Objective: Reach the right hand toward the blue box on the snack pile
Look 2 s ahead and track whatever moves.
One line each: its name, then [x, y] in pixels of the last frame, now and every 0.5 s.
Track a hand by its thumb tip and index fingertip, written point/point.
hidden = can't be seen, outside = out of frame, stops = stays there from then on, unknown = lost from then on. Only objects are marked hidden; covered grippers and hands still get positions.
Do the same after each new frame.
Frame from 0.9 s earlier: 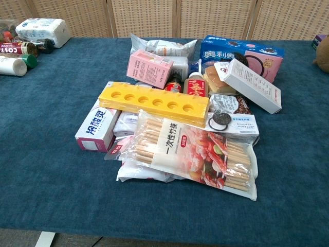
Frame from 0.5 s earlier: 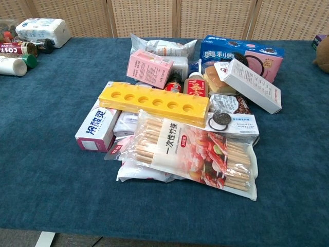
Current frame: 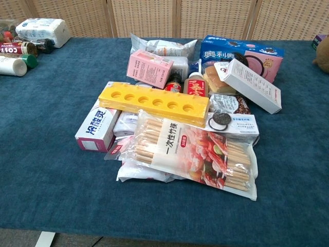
right robot hand: outside [290, 57]/[293, 20] [256, 59]/[256, 29] [253, 61]/[253, 34] [263, 67]/[263, 43]

